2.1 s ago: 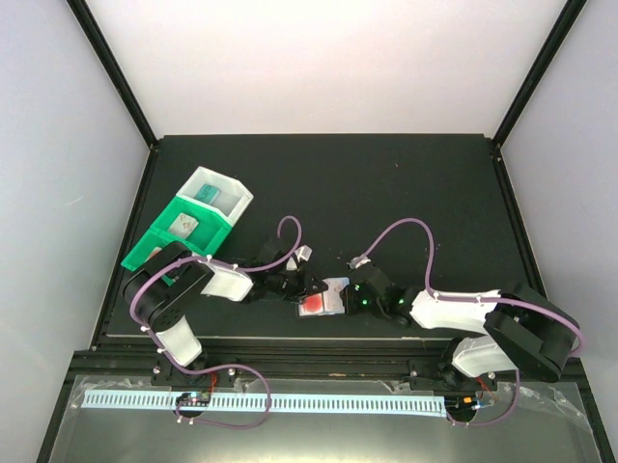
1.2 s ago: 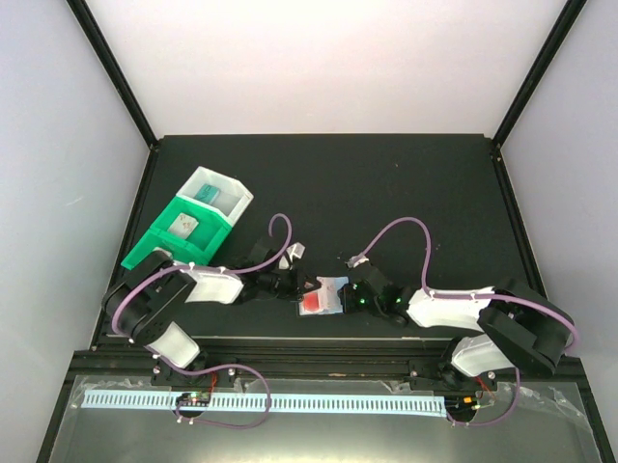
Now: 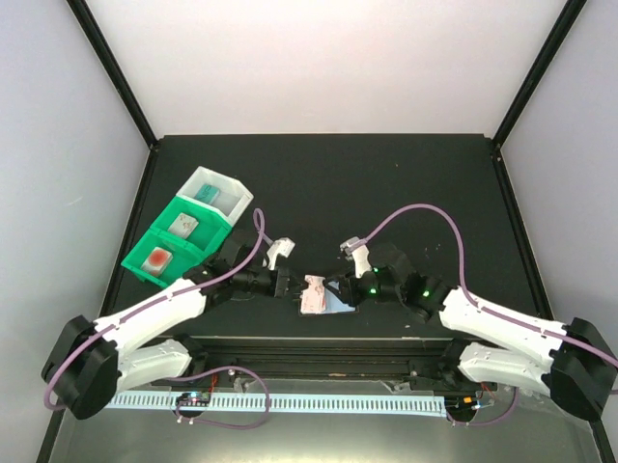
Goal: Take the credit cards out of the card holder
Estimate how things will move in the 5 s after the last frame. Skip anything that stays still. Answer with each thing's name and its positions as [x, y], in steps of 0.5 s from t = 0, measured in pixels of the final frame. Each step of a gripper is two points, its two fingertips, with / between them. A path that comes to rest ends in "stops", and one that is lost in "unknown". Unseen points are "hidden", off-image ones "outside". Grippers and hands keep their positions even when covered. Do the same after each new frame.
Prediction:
white card with pink floral print: [313, 294] [315, 308] [315, 306] [314, 287] [318, 246] [318, 235] [315, 235] [313, 237] [299, 229] [257, 215] [216, 207]
robot's left gripper: [307, 285]/[307, 286] [309, 297]/[309, 297] [309, 296]/[309, 297] [290, 271]/[302, 277] [278, 251]/[295, 250] [291, 252]/[301, 248] [297, 242]/[300, 241] [300, 239]/[300, 239] [288, 236]/[288, 236] [245, 208]/[245, 208] [194, 216]/[194, 215]
robot's right gripper: [324, 283]/[333, 278] [322, 284]/[327, 277] [323, 293]/[323, 293] [325, 274]/[326, 274] [334, 236]/[334, 236] [335, 227]/[335, 227] [330, 228]/[330, 228] [329, 234]/[332, 236] [329, 252]/[344, 251] [335, 262]/[351, 257] [339, 264]/[356, 256]

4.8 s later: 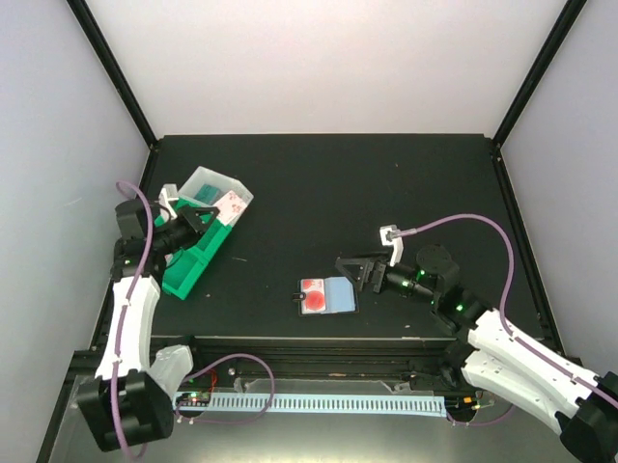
white card with pink floral print: [229, 207] [201, 207] [177, 209] [176, 215] [180, 220] [179, 220] [178, 221] [176, 221] [178, 222] [182, 225] [182, 225]
robot's left gripper: [216, 211]/[217, 211] [179, 216]/[179, 215] [168, 210]/[168, 210] [164, 215]/[164, 214] [169, 216]/[169, 215] [170, 218]/[171, 216] [165, 216]/[167, 212] [162, 219]/[166, 212] [159, 222]/[168, 208] [155, 220]/[174, 193] [195, 223]/[216, 202]
robot's right gripper: [337, 263]/[354, 257] [340, 264]/[357, 256] [342, 265]/[360, 258] [345, 262]/[365, 255] [347, 259]/[369, 251] [348, 258]/[370, 250] [349, 258]/[371, 250] [349, 258]/[372, 251] [351, 258]/[374, 251] [350, 261]/[374, 255] [350, 268]/[375, 265]

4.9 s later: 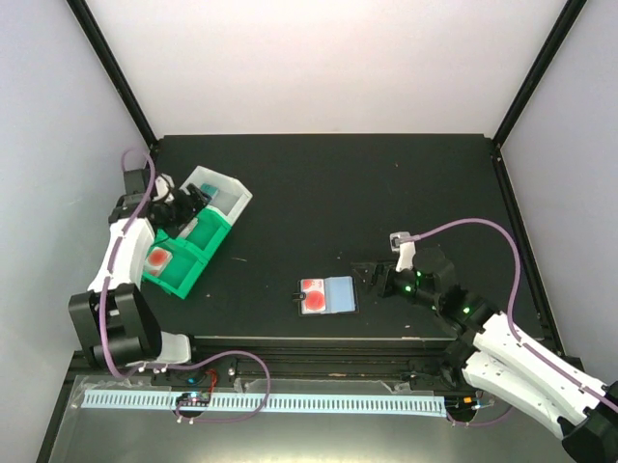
robot's left gripper: [189, 221]/[210, 198] [244, 240]/[261, 228] [286, 267]/[298, 262] [297, 289]/[305, 286] [302, 292]/[304, 291] stops
robot's right gripper: [350, 267]/[376, 264] [350, 279]/[361, 279] [339, 289]/[346, 289] [325, 293]/[330, 293] [324, 298]/[329, 299] [322, 297]/[327, 297] [322, 297]/[326, 297] [328, 295]/[328, 295] [326, 296]/[329, 296] [326, 296]/[326, 296] [335, 293]/[335, 293]

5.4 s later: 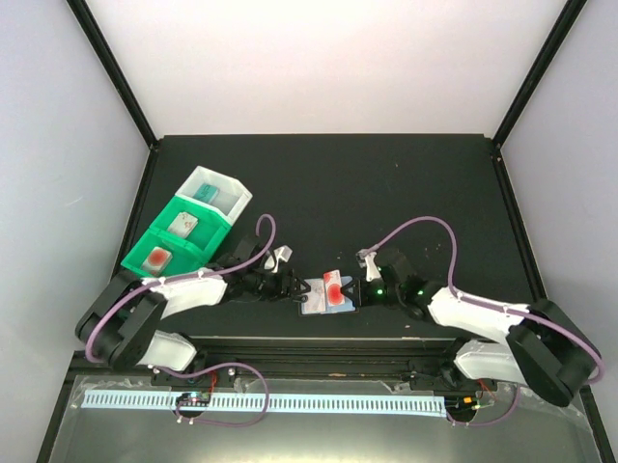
white card with red circles: [333, 287] [329, 285] [319, 303] [317, 310] [315, 311] [314, 310] [304, 284] [250, 242] [191, 236] [157, 254] [157, 257]
robot's left gripper: [297, 293]/[310, 289] [296, 265]/[311, 268] [300, 280]/[307, 287] [302, 289]/[305, 294] [303, 294]/[303, 296] [303, 296]/[303, 296] [292, 272]/[292, 272] [235, 233]/[236, 233] [170, 231]/[170, 230] [136, 240]/[136, 240] [140, 252]/[140, 251]
robot's right gripper: [342, 290]/[342, 290] [339, 287]/[339, 287] [334, 304]/[334, 304] [330, 309]/[330, 309] [328, 309]/[328, 309] [327, 308]/[327, 307] [327, 302]/[333, 285] [330, 299]/[340, 284] stops

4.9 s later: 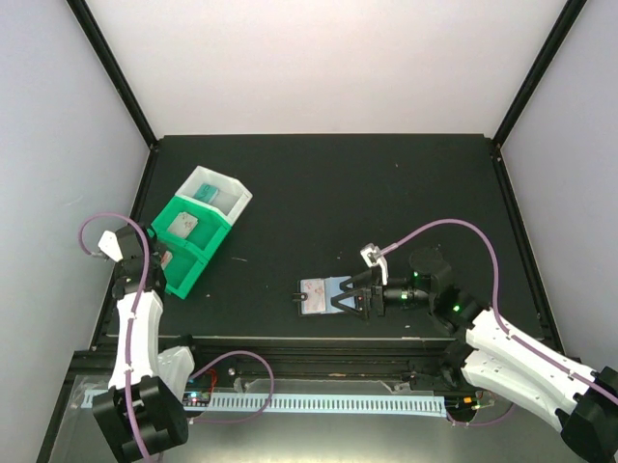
robot's left gripper: [140, 251]/[140, 250] [143, 254]/[143, 253] [143, 252]/[143, 251] [145, 261]/[147, 258] [136, 266]/[144, 248] [140, 254]/[160, 223] [197, 242]/[217, 225] [239, 253]/[258, 246] [263, 274]/[280, 269] [269, 277]/[285, 273] [275, 280]/[291, 275]
robot's right gripper: [332, 301]/[340, 286] [331, 303]/[340, 286] [332, 306]/[342, 288] [333, 305]/[345, 287] [333, 303]/[347, 286] [335, 297]/[353, 285] [334, 294]/[351, 290] [332, 285]/[340, 284] [324, 289]/[330, 288] [322, 293]/[327, 293] [324, 292]/[326, 292]

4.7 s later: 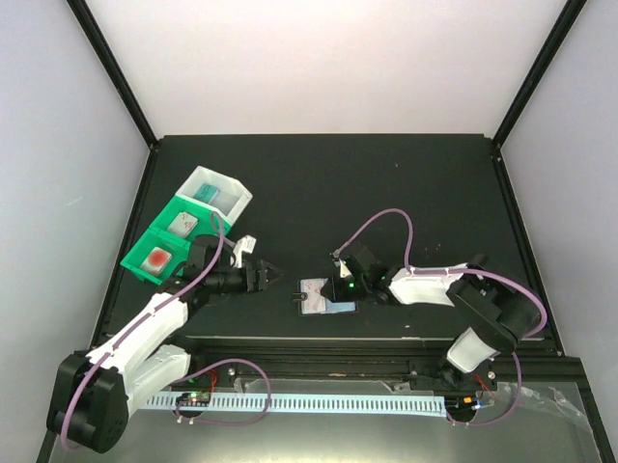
pale floral card with magnetic stripe: [313, 296] [315, 296] [315, 296] [315, 296] [316, 296] [317, 296] [318, 296] [322, 296] [331, 299] stops
robot's left gripper: [270, 280]/[286, 275] [280, 279]/[297, 275] [293, 278]/[310, 271] [300, 281]/[317, 272] [302, 285]/[320, 276] [305, 285]/[324, 278] [309, 287]/[328, 281] [313, 288]/[332, 281] [331, 288]/[349, 282] [323, 282]/[342, 278] [315, 286]/[331, 282]
robot's right gripper: [321, 293]/[326, 292] [326, 292]/[326, 292] [325, 293]/[325, 293] [325, 293]/[325, 293] [326, 293]/[326, 293] [326, 293]/[326, 293] [326, 294]/[329, 294] [338, 285]/[349, 285] [348, 291]/[356, 290] [347, 296]/[354, 296] [346, 293]/[350, 293]

